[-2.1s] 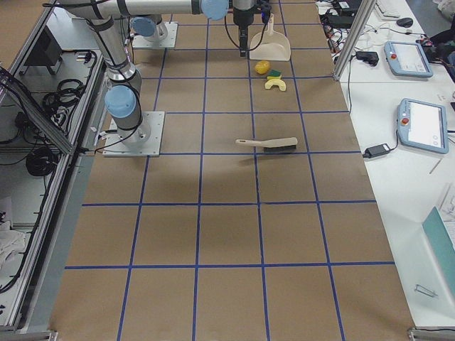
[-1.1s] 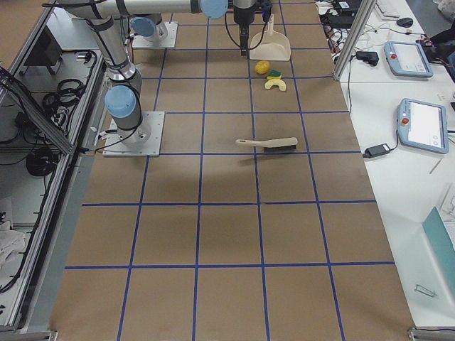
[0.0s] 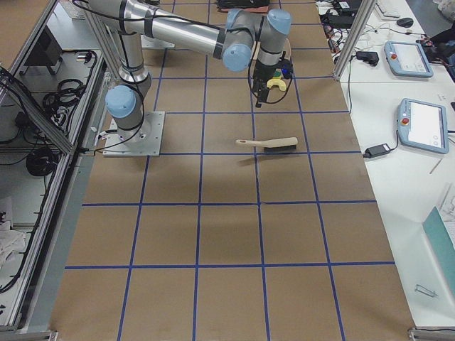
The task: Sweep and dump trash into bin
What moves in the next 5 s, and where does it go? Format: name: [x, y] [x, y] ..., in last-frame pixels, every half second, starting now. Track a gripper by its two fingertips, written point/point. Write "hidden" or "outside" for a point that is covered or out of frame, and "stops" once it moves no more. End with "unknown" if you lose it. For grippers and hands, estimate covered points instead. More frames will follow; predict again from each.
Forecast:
beige hand brush: [270, 144] [270, 144] [270, 144] [270, 144] [270, 144] [270, 143] [270, 139] [270, 126] [269, 113] [266, 105] [264, 96]
robot's left gripper: [267, 6]/[254, 8] [276, 12]/[261, 14] [281, 21]/[266, 22] [279, 28]/[264, 28] [278, 32]/[263, 31] [277, 35]/[263, 34] [277, 36]/[263, 36] [275, 38]/[265, 38] [271, 38]/[268, 38] stops
robot's right gripper: [254, 92]/[257, 106] [254, 118]/[260, 134] [247, 131]/[254, 147] [243, 135]/[248, 150] [241, 137]/[245, 151] [241, 140]/[244, 149] [243, 143]/[244, 148] [242, 127]/[243, 131] [242, 108]/[242, 111] [239, 96]/[239, 99] [237, 90]/[237, 92]

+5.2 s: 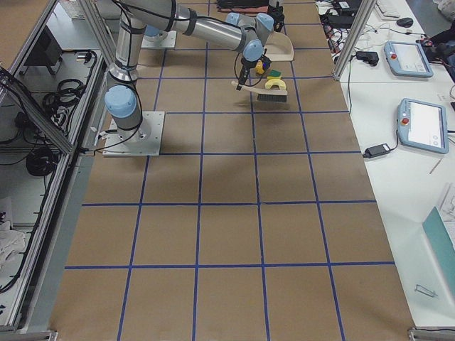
beige hand brush: [262, 92] [264, 89] [265, 86] [266, 83] [264, 80] [263, 78] [261, 76] [259, 73] [259, 70] [259, 68] [260, 65]
round yellow toy food: [262, 67] [262, 67] [262, 67] [262, 67] [262, 67] [262, 67] [262, 66] [261, 64] [260, 62] [260, 59] [260, 57]
green and yellow sponge: [274, 75] [274, 75] [274, 75] [274, 75] [274, 73] [274, 71] [273, 69] [273, 67] [273, 65] [274, 63] [275, 60]
robot's right gripper: [238, 88]/[238, 90] [241, 85]/[241, 87] [242, 80]/[242, 83] [242, 78]/[242, 81] [242, 76]/[241, 79] [240, 75]/[240, 77] [238, 72]/[237, 74] [236, 69]/[235, 71] [238, 66]/[237, 68] [238, 61]/[237, 64] [238, 58]/[237, 61]

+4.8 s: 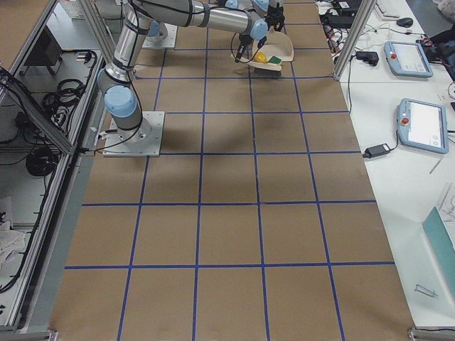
beige hand brush: [259, 66] [261, 63] [262, 59] [262, 54] [263, 50] [263, 49] [264, 48] [265, 53] [266, 61] [268, 69] [268, 87]
beige dustpan: [273, 44] [273, 44] [273, 44] [273, 44] [273, 44] [273, 44] [274, 45] [274, 37] [276, 26] [277, 14] hidden
round yellow toy food: [260, 58] [261, 55] [262, 51] [262, 46] [263, 43] [264, 42] [265, 41] [268, 36] [273, 27] [278, 19] hidden
green and yellow sponge: [274, 61] [275, 58] [275, 53] [276, 48] [276, 44] [276, 43] [276, 43] hidden hidden hidden hidden
robot's left gripper: [271, 38]/[270, 38] [271, 38]/[270, 38] [271, 38]/[270, 38] [271, 38]/[270, 38] [271, 38]/[270, 38] [271, 38]/[270, 38] [272, 38]/[271, 38] [272, 38]/[271, 38] [274, 31]/[273, 31] [272, 16]/[270, 16] outside
robot's right gripper: [238, 59]/[237, 62] [239, 56]/[238, 59] [241, 54]/[240, 57] [240, 48]/[239, 51] [240, 45]/[239, 48] [241, 40]/[240, 43] [239, 42]/[239, 45] [238, 46]/[238, 48] [239, 52]/[239, 54] [244, 61]/[243, 64] [242, 80]/[241, 83]

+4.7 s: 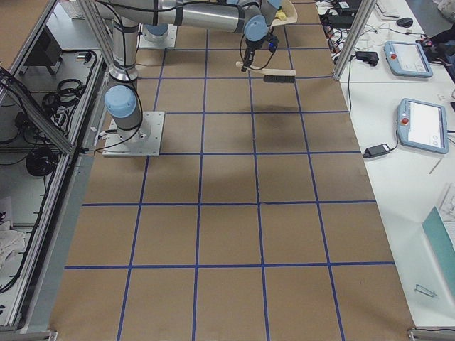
beige hand brush: [269, 72] [268, 96] [271, 109] [273, 122] [276, 132] [277, 139] [277, 142] stops
robot's left gripper: [271, 8]/[269, 8] outside outside outside outside outside outside outside stops
robot's right gripper: [243, 68]/[243, 71] [241, 89]/[241, 93] [246, 110]/[246, 114] [246, 121]/[246, 125] [249, 131]/[249, 135] [250, 139]/[251, 144] [248, 140]/[249, 145] stops

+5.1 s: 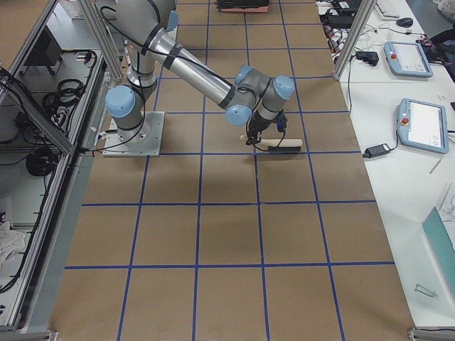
beige dustpan: hidden hidden hidden hidden [272, 13] [272, 29] [274, 38] [274, 41] stops
robot's left gripper: outside outside outside outside [268, 8]/[267, 8] [269, 27]/[268, 27] [273, 31]/[272, 31] [273, 32]/[272, 32] [273, 34]/[271, 34] [279, 32]/[267, 31] [280, 16]/[266, 16]
robot's right gripper: [247, 140]/[247, 145] [247, 140]/[247, 145] [247, 140]/[247, 145] [247, 134]/[248, 149] [251, 132]/[252, 147] [259, 118]/[260, 134] [257, 95]/[257, 112] [258, 68]/[257, 84] [254, 43]/[252, 58] [253, 40]/[251, 55] [253, 44]/[253, 59]

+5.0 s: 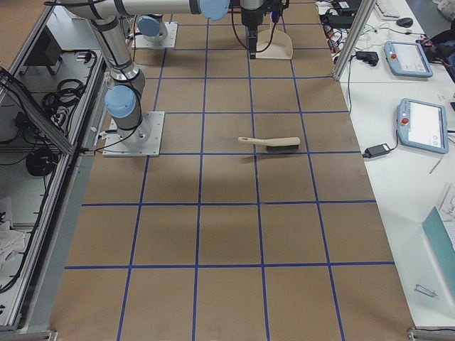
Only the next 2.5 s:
robot's left gripper: [281, 18]/[266, 17] [274, 2]/[261, 5] outside outside outside outside

